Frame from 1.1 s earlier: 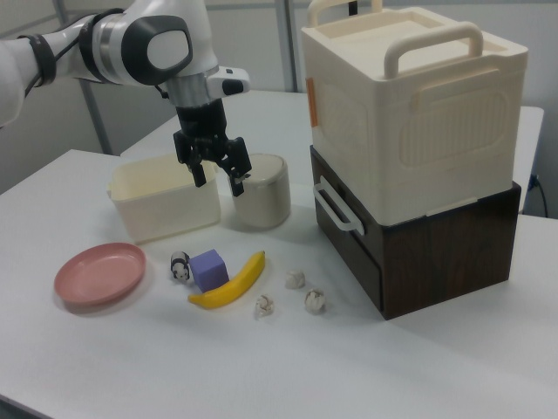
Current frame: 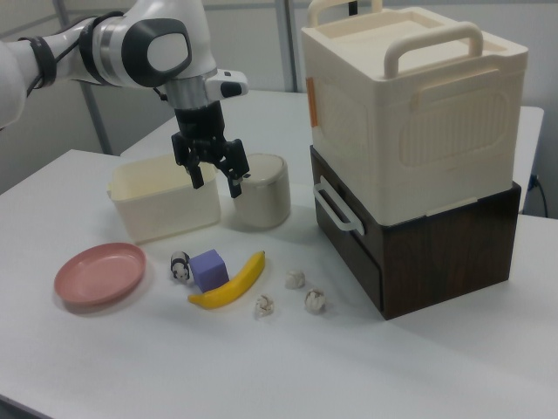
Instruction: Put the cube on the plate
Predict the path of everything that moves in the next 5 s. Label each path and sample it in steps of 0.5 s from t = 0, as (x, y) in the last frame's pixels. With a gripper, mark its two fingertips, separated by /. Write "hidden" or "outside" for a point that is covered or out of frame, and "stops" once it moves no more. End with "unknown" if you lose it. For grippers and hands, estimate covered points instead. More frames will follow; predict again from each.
gripper: (240, 196)/(206, 188) (241, 196)/(207, 189) (242, 196)/(208, 189) (242, 196)/(208, 189) (242, 196)/(208, 189) (243, 196)/(208, 189) (249, 191)/(215, 183) (250, 191)/(216, 183) (252, 191)/(218, 183) (252, 193)/(218, 185) (243, 207)/(208, 199)

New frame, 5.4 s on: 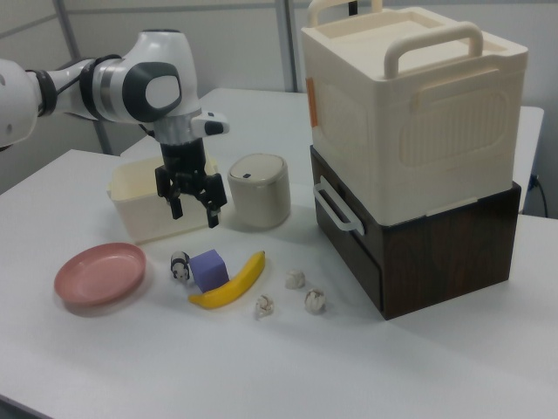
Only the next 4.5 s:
purple cube: (209, 271) (209, 271) (209, 270) (208, 269) (181, 250) (144, 249) (103, 264) stops
gripper: (219, 226)/(186, 219) (216, 248)/(195, 233) (225, 274)/(207, 258) (219, 281)/(207, 268) (205, 256)/(195, 246) (143, 251)/(132, 243) (117, 261)/(101, 250) (132, 232)/(113, 220) (194, 200)/(166, 190) (233, 199)/(201, 188)

